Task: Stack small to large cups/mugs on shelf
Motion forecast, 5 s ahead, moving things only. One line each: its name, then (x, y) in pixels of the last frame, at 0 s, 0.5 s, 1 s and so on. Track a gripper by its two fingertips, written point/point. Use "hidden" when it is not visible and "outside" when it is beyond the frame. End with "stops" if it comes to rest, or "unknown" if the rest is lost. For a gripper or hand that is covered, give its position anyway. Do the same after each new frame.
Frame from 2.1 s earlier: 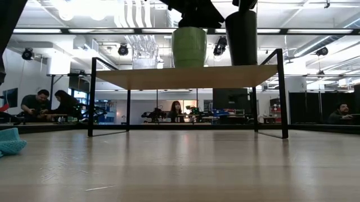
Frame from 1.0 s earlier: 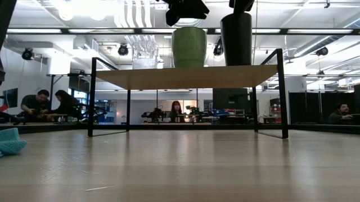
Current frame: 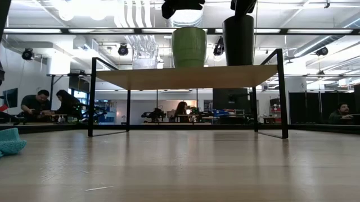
robot's left gripper: (199, 6)/(201, 1) outside outside outside outside outside outside outside (90, 23)/(86, 17) (91, 28)/(87, 22) (93, 52)/(91, 46)
robot's right gripper: (235, 22)/(235, 23) (241, 10)/(241, 13) outside outside outside outside outside outside/(300, 5) (304, 1)/(298, 8) (300, 13)/(295, 19) (299, 18)/(294, 23)

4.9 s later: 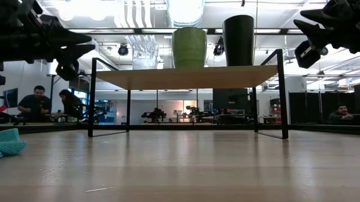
robot's left gripper: (93, 50)/(90, 44) (93, 61)/(91, 55) stops
robot's right gripper: (300, 14)/(294, 20) (298, 25)/(293, 32) (296, 42)/(292, 47) stops

